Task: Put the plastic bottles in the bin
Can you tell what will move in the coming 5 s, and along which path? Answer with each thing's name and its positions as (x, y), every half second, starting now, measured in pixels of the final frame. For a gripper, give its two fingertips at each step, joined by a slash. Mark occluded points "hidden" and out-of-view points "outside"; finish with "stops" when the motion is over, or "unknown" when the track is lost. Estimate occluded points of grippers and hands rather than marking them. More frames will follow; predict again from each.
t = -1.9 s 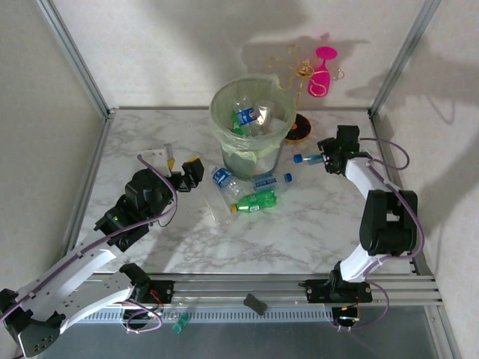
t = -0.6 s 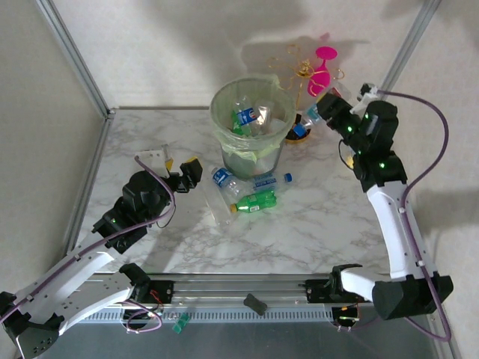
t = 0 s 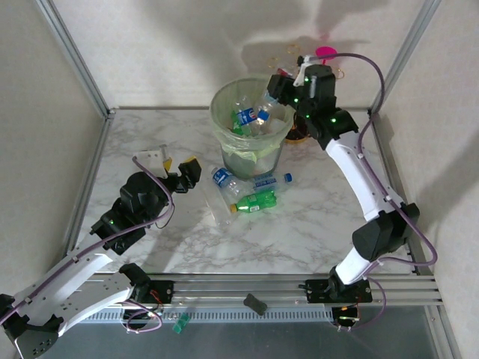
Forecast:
clear bottle with red and blue label: (275, 93) (267, 106) (264, 118) (264, 121) stops
robot's left gripper: (171, 158)/(194, 157) (171, 158)/(194, 157) (171, 158)/(194, 157) (171, 158)/(195, 157) (172, 158)/(195, 157) (183, 163)/(206, 160) (183, 181)/(205, 172) (188, 198)/(212, 186) (193, 202)/(215, 191) (199, 204)/(220, 194) (203, 202)/(215, 196)
robot's right gripper: (273, 80)/(284, 84) (262, 97)/(275, 97) (257, 110)/(278, 109) (264, 95)/(290, 94) (270, 128)/(292, 126) (286, 165)/(305, 164) (298, 185)/(317, 187) stops

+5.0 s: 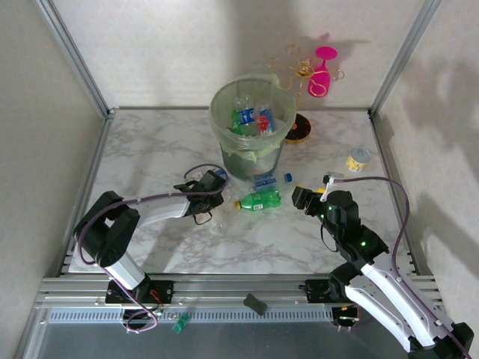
clear square bottle with white label: (213, 204) (204, 194) (192, 148) (223, 109) (236, 106) (235, 112) (233, 114) (232, 116) stops
robot's left gripper: (203, 202)/(215, 197) (197, 192)/(208, 185) (187, 143)/(200, 137) (220, 104)/(233, 97) (230, 102)/(242, 94) (234, 111)/(246, 103) (223, 108)/(241, 96) (212, 93)/(225, 84) (226, 106)/(237, 101) (228, 110)/(239, 105) (189, 126)/(203, 121)
robot's right gripper: (298, 187)/(317, 190) (298, 187)/(317, 190) (298, 187)/(318, 189) (298, 187)/(317, 190) (297, 187)/(317, 190) (297, 188)/(316, 190) (297, 188)/(316, 190) (297, 188)/(316, 190) (296, 188)/(315, 191) (287, 186)/(306, 188) (271, 190)/(290, 190)

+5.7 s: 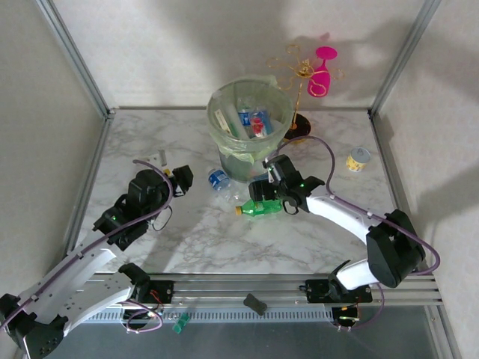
green bottle with yellow cap: (260, 206) (260, 206) (260, 206) (260, 206) (261, 203) (269, 192) (279, 171) (278, 125) (277, 95) (278, 94) (277, 100)
robot's left gripper: (169, 170)/(186, 166) (168, 170)/(185, 166) (167, 169)/(184, 166) (167, 170)/(185, 166) (167, 170)/(184, 167) (171, 164)/(187, 160) (172, 153)/(188, 149) (174, 162)/(191, 159) stops
robot's right gripper: (254, 190)/(276, 185) (258, 197)/(271, 210) (254, 196)/(266, 218) (257, 198)/(264, 213) (258, 195)/(264, 209) (269, 184)/(275, 197) (275, 166)/(284, 175) (269, 117)/(284, 121) (275, 79)/(293, 81) (268, 95)/(284, 94) (263, 99)/(289, 96)

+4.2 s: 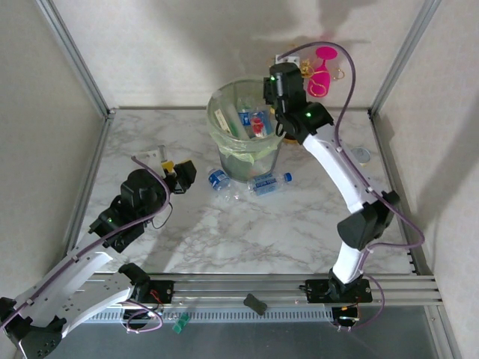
green bottle with yellow cap: (278, 91) (278, 96) (277, 102) (276, 107) stops
robot's left gripper: (173, 162)/(190, 160) (173, 162)/(190, 160) (173, 162)/(190, 160) (172, 162)/(189, 160) (174, 163)/(192, 160) (174, 163)/(192, 161) (174, 163)/(192, 161) (175, 163)/(193, 161) (174, 163)/(192, 161) (175, 163)/(193, 162) (180, 165)/(200, 165)
robot's right gripper: (273, 81)/(290, 82) (269, 100)/(285, 98) (268, 90)/(295, 89) (285, 116)/(301, 118) (298, 164)/(311, 174) (278, 169)/(286, 185) (282, 173)/(288, 189) (282, 167)/(286, 182) (283, 174)/(286, 184) (288, 170)/(290, 176) (293, 173)/(296, 179)

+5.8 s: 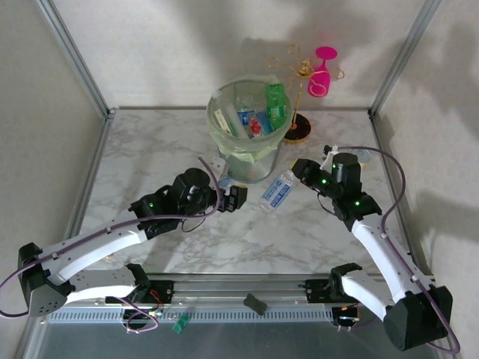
blue-capped bottle with pale blue label: (279, 190) (277, 194) (276, 198) (276, 200) (276, 171) (273, 117) (268, 85) (266, 88) (265, 94) (265, 99) (267, 107)
robot's left gripper: (221, 177)/(245, 187) (256, 198)/(273, 212) (268, 202)/(279, 214) (272, 206)/(279, 213) (275, 182)/(283, 188) (272, 124)/(283, 126) (267, 82)/(278, 80) (265, 97)/(275, 94) (263, 107)/(273, 103) (259, 108)/(276, 102) (255, 100)/(276, 96)
robot's right gripper: (293, 165)/(298, 168) (288, 167)/(291, 168) (285, 173)/(287, 174) (285, 174)/(292, 174) (302, 168)/(318, 168) (309, 171)/(329, 172) (312, 171)/(332, 172) (320, 171)/(342, 174) stops

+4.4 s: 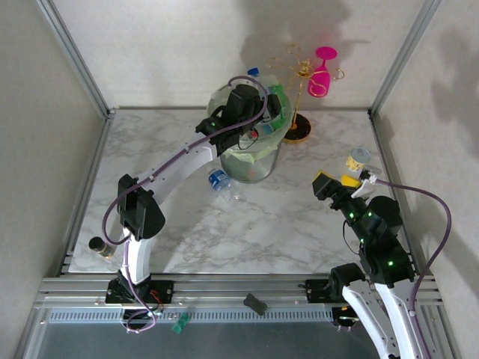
blue-capped bottle with pale blue label: (264, 98) (268, 105) (264, 112) stops
clear bottle with dark blue label: (223, 185) (223, 185) (223, 185) (223, 185) (223, 185) (223, 185) (223, 185) (223, 184) (219, 185) (214, 188) (212, 187)
robot's left gripper: (260, 107)/(276, 102) (257, 103)/(277, 98) (242, 92)/(264, 86) (205, 112)/(227, 108) (171, 147)/(192, 137) (195, 176)/(212, 166) (206, 187)/(221, 176) (211, 185)/(222, 177) (208, 184)/(217, 178) (202, 187)/(214, 180) (203, 193)/(220, 184)
robot's right gripper: (319, 171)/(341, 176) (319, 170)/(341, 174) (321, 166)/(343, 171) (316, 167)/(337, 171) (311, 166)/(331, 170) stops

